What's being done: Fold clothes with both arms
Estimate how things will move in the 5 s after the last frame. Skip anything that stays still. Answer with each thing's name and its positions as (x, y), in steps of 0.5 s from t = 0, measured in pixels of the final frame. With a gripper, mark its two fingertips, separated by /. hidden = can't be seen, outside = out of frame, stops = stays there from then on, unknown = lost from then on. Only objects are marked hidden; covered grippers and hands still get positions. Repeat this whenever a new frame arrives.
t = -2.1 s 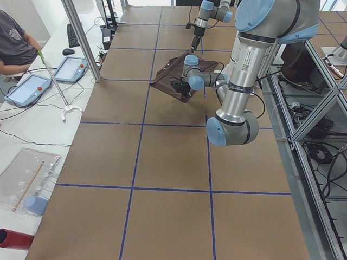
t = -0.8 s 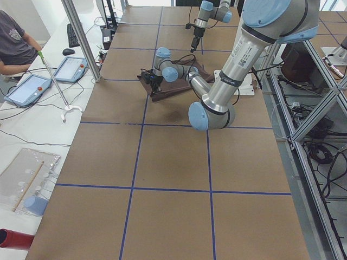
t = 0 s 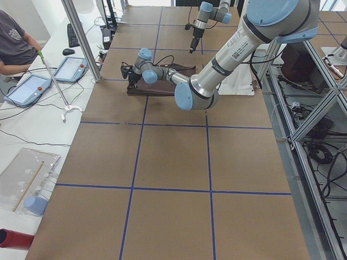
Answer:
robot's left gripper: (129, 89)/(129, 89) (125, 90)/(125, 85) (128, 90)/(128, 80) (137, 86)/(138, 75) (139, 85)/(141, 74) (139, 85)/(141, 75) (139, 86)/(141, 75) (139, 85)/(141, 74) (139, 85)/(141, 74) (139, 84)/(141, 74) (142, 86)/(143, 75)
robot's right gripper: (191, 54)/(193, 52) (190, 54)/(193, 52) (190, 57)/(193, 53) (189, 66)/(191, 59) (192, 68)/(192, 60) (192, 69)/(192, 61) (193, 70)/(193, 62) (193, 70)/(193, 62) (191, 68)/(192, 60) (189, 64)/(190, 56) (185, 60)/(187, 53)

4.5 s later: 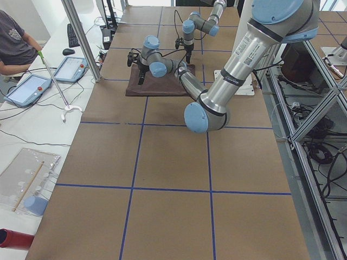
robot's left gripper: (139, 84)/(141, 74) (143, 86)/(144, 75) (172, 92)/(167, 81) (190, 94)/(183, 84) (195, 96)/(188, 87) (196, 98)/(189, 90) (195, 96)/(191, 91) (196, 96)/(192, 91) (196, 95)/(194, 92) (196, 93)/(195, 92) (196, 89)/(196, 88)
robot's right gripper: (189, 63)/(190, 55) (185, 60)/(187, 52) (183, 54)/(185, 48) (182, 53)/(184, 47) (182, 53)/(183, 48) (182, 53)/(183, 48) (182, 53)/(184, 48) (182, 53)/(183, 48) (182, 53)/(184, 48) (182, 53)/(184, 48) (184, 55)/(187, 50)

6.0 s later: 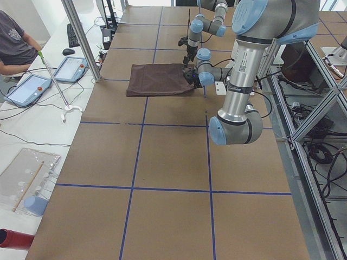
dark brown cloth: (162, 80) (162, 80) (162, 80) (162, 80) (162, 80) (162, 80) (162, 80) (163, 79) (163, 79) (164, 79) (171, 79)

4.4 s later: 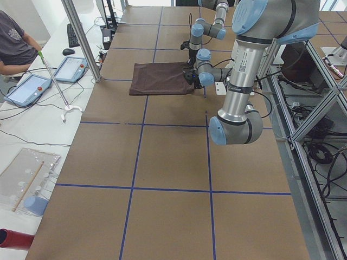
dark brown cloth: (164, 79) (169, 79) (176, 79) (178, 80) (177, 81) (174, 81) (170, 82) (166, 83) stops
robot's left gripper: (195, 89)/(195, 88) (196, 87)/(196, 86) (208, 77)/(207, 77) (215, 72)/(215, 72) (198, 74)/(198, 74) (184, 76)/(183, 75) (167, 80)/(166, 80) (145, 90)/(143, 86) (143, 93)/(141, 82) (128, 104)/(131, 92) (107, 136)/(118, 125)
robot's right gripper: (191, 69)/(192, 69) (191, 67)/(192, 67) (198, 62)/(198, 62) (205, 62)/(206, 61) (191, 59)/(191, 58) (175, 62)/(176, 62) (164, 65)/(164, 65) (149, 63)/(155, 60) (142, 54)/(151, 50) (140, 31)/(145, 27) (150, 9)/(150, 3)

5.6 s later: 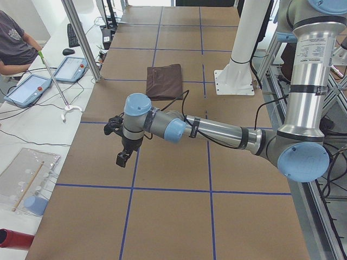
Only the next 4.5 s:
robot's left gripper: (123, 166)/(135, 151) (137, 176)/(146, 160) (153, 189)/(162, 172) (153, 193)/(162, 175) (152, 192)/(161, 174) (151, 191)/(160, 174) (149, 191)/(158, 173) (147, 189)/(153, 171) (146, 189)/(152, 171) (144, 188)/(150, 170)
robot's right gripper: outside outside (180, 1)/outside (180, 1)/outside (178, 2)/outside (176, 3)/outside stops

